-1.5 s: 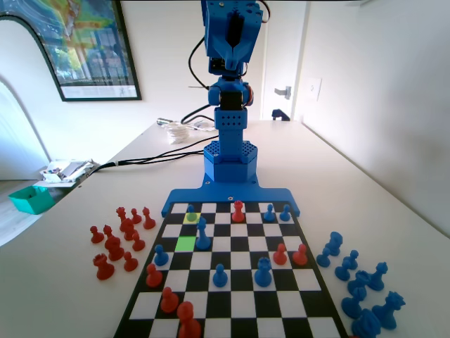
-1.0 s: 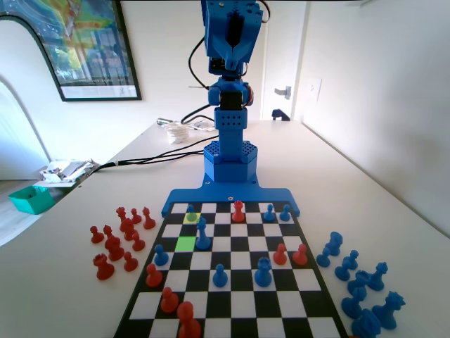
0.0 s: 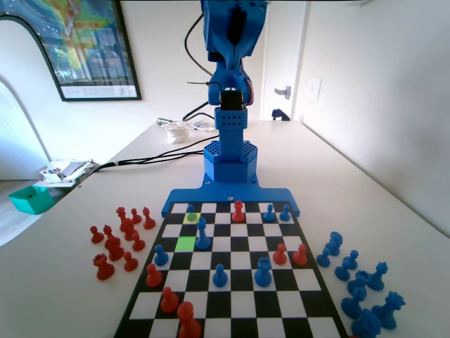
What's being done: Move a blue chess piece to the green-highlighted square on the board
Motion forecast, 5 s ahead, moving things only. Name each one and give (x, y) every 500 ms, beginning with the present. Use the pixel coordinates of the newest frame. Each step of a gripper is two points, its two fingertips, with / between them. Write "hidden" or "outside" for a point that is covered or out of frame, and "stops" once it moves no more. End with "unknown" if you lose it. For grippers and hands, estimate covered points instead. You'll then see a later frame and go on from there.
blue pawn: (191, 213) (191, 213) (191, 213) (191, 213) (191, 213) (191, 213) (191, 213) (191, 213) (192, 212) (192, 214) (188, 227)
gripper: (228, 90)/(228, 90) (205, 123)/(205, 123) (171, 160)/(175, 159) (173, 202)/(190, 201) (176, 217)/(191, 215) (178, 226)/(193, 226) (185, 227)/(199, 226) (187, 229)/(198, 229) (187, 229)/(188, 229) (186, 235)/(188, 235) (183, 248)/(185, 248)

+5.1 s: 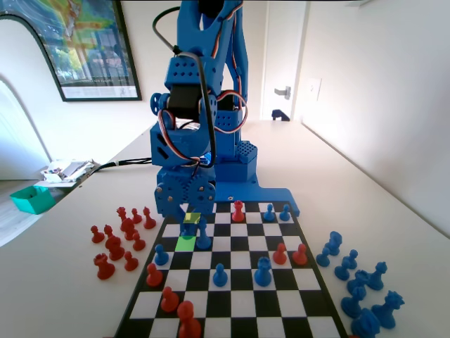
blue pawn: (188, 230) (185, 232) (184, 235) stops
gripper: (182, 249)/(184, 249) (180, 250)/(182, 250) (178, 253)/(180, 253) (178, 255)/(180, 254) (180, 253)/(182, 252) (179, 255)/(180, 254) (176, 260)/(178, 259) (180, 260)/(183, 258) (182, 256)/(191, 251) (178, 252)/(188, 245) (179, 233)/(188, 226)

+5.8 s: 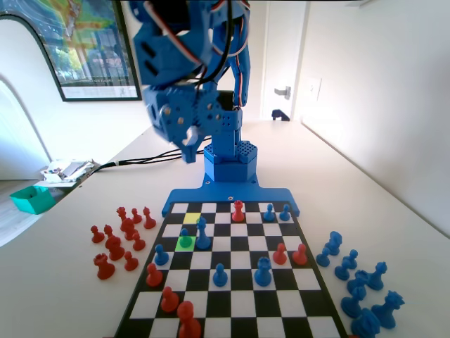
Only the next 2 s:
gripper: (185, 184)/(185, 184) (203, 154)/(203, 154) (218, 125)/(218, 125) (223, 103)/(223, 103) (224, 86)/(224, 86)

